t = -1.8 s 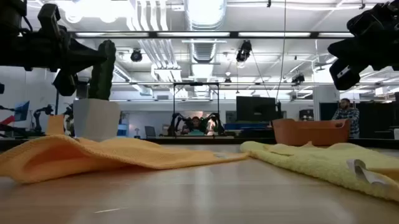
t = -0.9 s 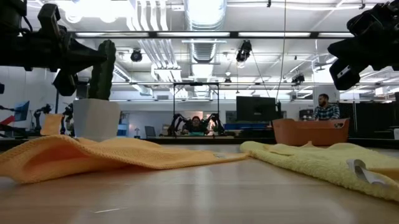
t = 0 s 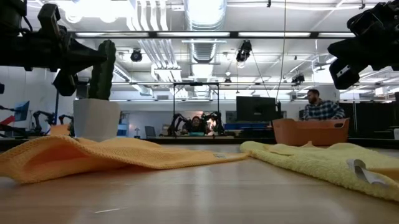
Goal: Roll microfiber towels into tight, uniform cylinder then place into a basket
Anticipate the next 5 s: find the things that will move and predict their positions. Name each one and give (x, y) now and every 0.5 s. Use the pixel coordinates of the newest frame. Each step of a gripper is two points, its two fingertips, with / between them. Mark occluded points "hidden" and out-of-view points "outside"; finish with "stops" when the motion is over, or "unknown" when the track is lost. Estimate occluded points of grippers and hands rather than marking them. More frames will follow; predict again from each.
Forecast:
robot's left gripper: (108, 66)/(108, 66) (108, 66)/(108, 66) (108, 64)/(108, 64) outside outside outside outside outside outside (108, 4)/(108, 4) (100, 3)/(100, 3)
robot's right gripper: (329, 50)/(329, 50) (323, 39)/(323, 39) (303, 3)/(303, 3) outside outside outside outside (226, 46)/(230, 57) (237, 101)/(232, 109) (241, 150)/(229, 152) (239, 169)/(234, 168)

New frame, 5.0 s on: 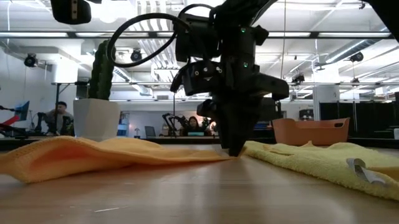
orange microfiber towel: (108, 157) (144, 137) (186, 113) (198, 98) (188, 91) (178, 82) (168, 72) (171, 72) (183, 77) (194, 83) (189, 96)
robot's left gripper: (100, 3)/(100, 3) (78, 11)/(78, 11) outside (171, 1)/outside (170, 7)/outside outside outside outside outside outside outside
robot's right gripper: (239, 169)/(234, 168) (230, 103)/(230, 103) (213, 38)/(213, 38) (201, 16)/(201, 16) outside (187, 3)/(187, 3) outside outside outside outside (193, 7)/(193, 7)

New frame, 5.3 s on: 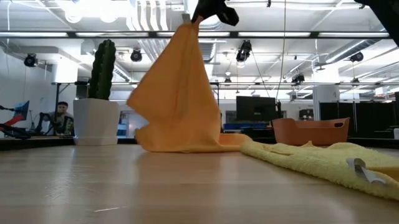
orange microfiber towel: (183, 105) (186, 97) (189, 92) (189, 91) (190, 91) (190, 91) (188, 91) (174, 88) (144, 80) (115, 72) (152, 69)
robot's left gripper: outside outside (150, 7)/outside (136, 59)/(140, 57) (141, 75)/(145, 73) (142, 77)/(147, 76) (144, 80)/(146, 80) (124, 55)/(124, 55) outside outside outside
robot's right gripper: (194, 23)/(194, 23) outside outside outside outside outside outside outside outside outside outside

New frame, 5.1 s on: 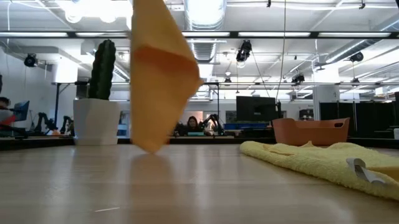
orange microfiber towel: (160, 68) (135, 70) (126, 69) (143, 70) (125, 70) (127, 70) (130, 70) (136, 70) (131, 70) (133, 60) (136, 43)
robot's right gripper: outside outside outside outside outside outside outside outside outside (129, 11)/(137, 12) (142, 25)/(153, 19)

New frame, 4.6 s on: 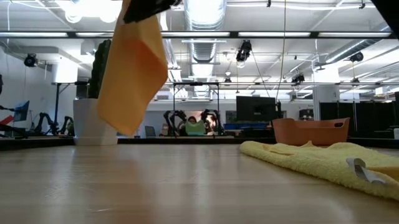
orange microfiber towel: (133, 57) (137, 40) (150, 35) (163, 30) (148, 30) (138, 35) (153, 63) (189, 82) (166, 70) (127, 99) (110, 121)
robot's left gripper: outside outside outside outside outside outside outside (133, 29)/(133, 29) (99, 11)/(99, 11) (15, 52)/(15, 52) (38, 80)/(38, 80)
robot's right gripper: (127, 23)/(136, 21) (143, 20)/(154, 13) (152, 6)/outside outside outside outside outside (207, 12)/(208, 12) (192, 23)/(192, 23) (151, 54)/(151, 54) (162, 77)/(162, 78)

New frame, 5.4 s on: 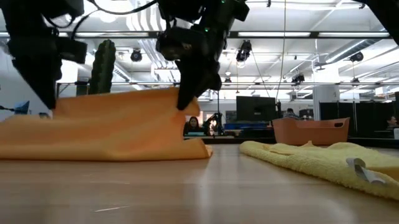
orange microfiber towel: (112, 133) (116, 131) (117, 133) (115, 136) (108, 138) (103, 140) stops
robot's left gripper: (53, 109)/(53, 109) (51, 112)/(51, 112) (58, 116)/(58, 116) (58, 114)/(58, 114) (55, 112)/(55, 112) (55, 112)/(55, 112) (54, 111)/(54, 111) (52, 109)/(52, 109) stops
robot's right gripper: (181, 109)/(181, 109) (175, 94)/(175, 94) (172, 107)/(174, 109) (180, 112)/(182, 113) (184, 111)/(185, 112) (201, 89)/(202, 89) (173, 86)/(176, 89) (175, 122)/(182, 117) (178, 132)/(182, 127) (177, 129)/(180, 125) (182, 116)/(182, 116)

